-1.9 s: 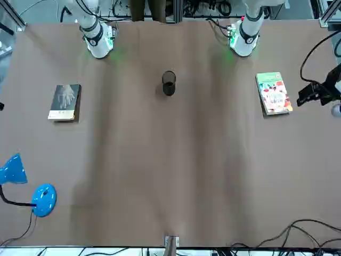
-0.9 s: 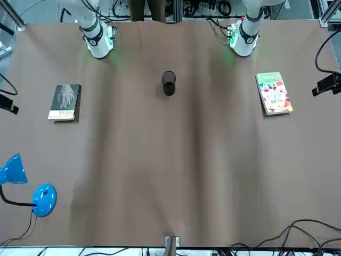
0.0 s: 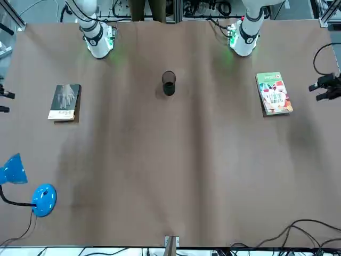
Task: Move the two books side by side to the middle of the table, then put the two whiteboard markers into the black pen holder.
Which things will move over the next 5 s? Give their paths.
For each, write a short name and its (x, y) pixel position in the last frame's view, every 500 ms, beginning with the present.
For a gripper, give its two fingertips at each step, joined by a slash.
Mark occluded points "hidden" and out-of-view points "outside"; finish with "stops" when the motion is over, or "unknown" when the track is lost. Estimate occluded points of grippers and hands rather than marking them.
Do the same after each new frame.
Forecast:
left gripper: (15, 96)/(10, 110) (36, 107)/(35, 121) (43, 111)/(45, 125) (46, 113)/(48, 126) (49, 113)/(51, 126) (51, 112)/(54, 125) (54, 112)/(53, 123) (55, 112)/(53, 122) (55, 111)/(53, 121) stops
right gripper: (309, 89)/(316, 99) (301, 99)/(308, 110) (295, 101)/(299, 112) (292, 101)/(295, 112) (289, 101)/(291, 113) (288, 100)/(290, 113) (286, 99)/(289, 111) (283, 100)/(286, 108) (281, 102)/(284, 106) (284, 100)/(286, 105) (288, 104)/(290, 108)

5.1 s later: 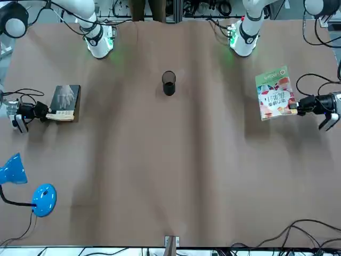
dark book with hand cover: (64, 103) (62, 100) (57, 90) (43, 77) (43, 78) (42, 78) (59, 91) (88, 113) (117, 136) (138, 145) (149, 147)
colorful book with green top: (275, 94) (264, 107) (240, 125) (211, 130) (198, 135) (185, 140) (179, 142) (179, 144) stops
left gripper: (56, 111)/(54, 118) (54, 108)/(52, 114) (48, 100)/(47, 106) (33, 90)/(32, 96) (32, 91)/(31, 97) (31, 93)/(30, 99) (49, 106)/(47, 111) (79, 127)/(78, 132) (109, 149)/(108, 152) (132, 157)/(130, 161) (143, 157)/(142, 160)
right gripper: (289, 106)/(290, 109) (278, 122)/(279, 126) (252, 141)/(254, 145) (221, 151)/(222, 155) (207, 154)/(208, 157) (193, 157)/(194, 160) (191, 158)/(192, 161) (198, 158)/(199, 162) (205, 159)/(207, 162) (230, 152)/(230, 156) (264, 136)/(262, 142)

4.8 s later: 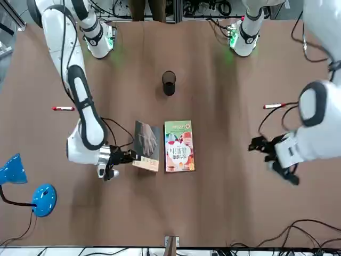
left gripper: (141, 157)/(140, 160) (146, 158)/(144, 161) (147, 158)/(146, 161) (134, 164)/(130, 168) (118, 167)/(110, 171) (100, 155)/(95, 154) (83, 142)/(80, 138) (73, 120)/(70, 115) (55, 100)/(54, 95) (34, 92)/(34, 88) (20, 96)/(21, 91)
right gripper: (251, 144)/(249, 150) (283, 125)/(282, 130) (290, 115)/(289, 120) (291, 106)/(292, 112) (292, 101)/(294, 106) (294, 102)/(297, 106) (296, 104)/(299, 107) (291, 105)/(298, 107) (284, 102)/(287, 113) (281, 102)/(281, 114) (278, 108)/(278, 113)

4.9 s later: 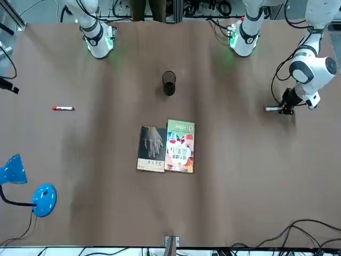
red-capped whiteboard marker: (275, 109) (265, 115) (255, 122) (244, 125) (232, 123) (213, 112) (197, 100) (184, 89) (179, 80) (178, 76) (178, 74)
left gripper: (18, 94)/(19, 90) (31, 102)/(30, 98) (43, 110)/(41, 107) (52, 114)/(51, 111) (55, 109)/(57, 106) (51, 110)/(58, 98) (50, 115)/(56, 97) (53, 118)/(57, 99) (55, 117)/(59, 100) (57, 115)/(60, 99) (58, 111)/(61, 99)
right gripper: (280, 106)/(280, 112) (270, 114)/(270, 119) (260, 121)/(260, 126) (250, 126)/(249, 130) (238, 125)/(237, 129) (219, 113)/(217, 117) (200, 100)/(197, 103) (187, 89)/(183, 92) (182, 81)/(178, 83) (181, 78)/(177, 80) (181, 75)/(177, 77)

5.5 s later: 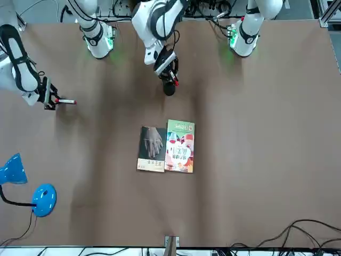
red-capped whiteboard marker: (173, 76) (171, 80) (170, 83) stops
red-capped whiteboard marker: (66, 101) (64, 97) (62, 92) (55, 82) (62, 81) (103, 86) (132, 73) (148, 66) (156, 67) (161, 68) (163, 70)
left gripper: (59, 103)/(60, 99) (57, 99)/(59, 95) (55, 95)/(57, 90) (48, 86)/(51, 81) (54, 85)/(56, 79) (93, 88)/(95, 82) (120, 73)/(123, 67) (138, 65)/(141, 60) (151, 64)/(154, 60) (158, 65)/(161, 62) (159, 67)/(162, 65)
right gripper: (176, 78)/(172, 80) (177, 77)/(167, 82) (178, 75)/(163, 83) (188, 85)/(170, 93) (213, 118)/(206, 115) (251, 119)/(246, 114) (282, 114)/(279, 108) (295, 106)/(294, 100) (290, 103)/(289, 97) stops

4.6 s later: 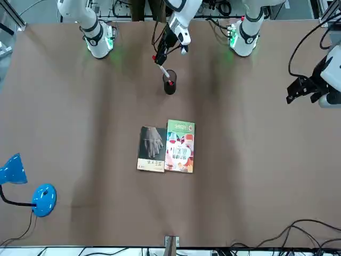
red-capped whiteboard marker: (162, 68) (163, 71) (162, 74) (162, 76) (165, 80) (168, 81) stops
left gripper: (159, 65)/(162, 62) (159, 67)/(163, 65) (158, 70)/(161, 68) (157, 72)/(161, 70) (158, 74)/(163, 71) (160, 75)/(167, 72) (147, 80)/(150, 76) (116, 93)/(113, 85) (103, 100)/(99, 94) (63, 121)/(62, 114) (45, 122)/(46, 116)
right gripper: (288, 104)/(287, 98) (289, 106)/(288, 100) (290, 107)/(289, 101) (292, 109)/(291, 103) (293, 110)/(291, 104) (292, 108)/(291, 102) (290, 103)/(289, 97) (288, 99)/(287, 93) (290, 103)/(289, 97) stops

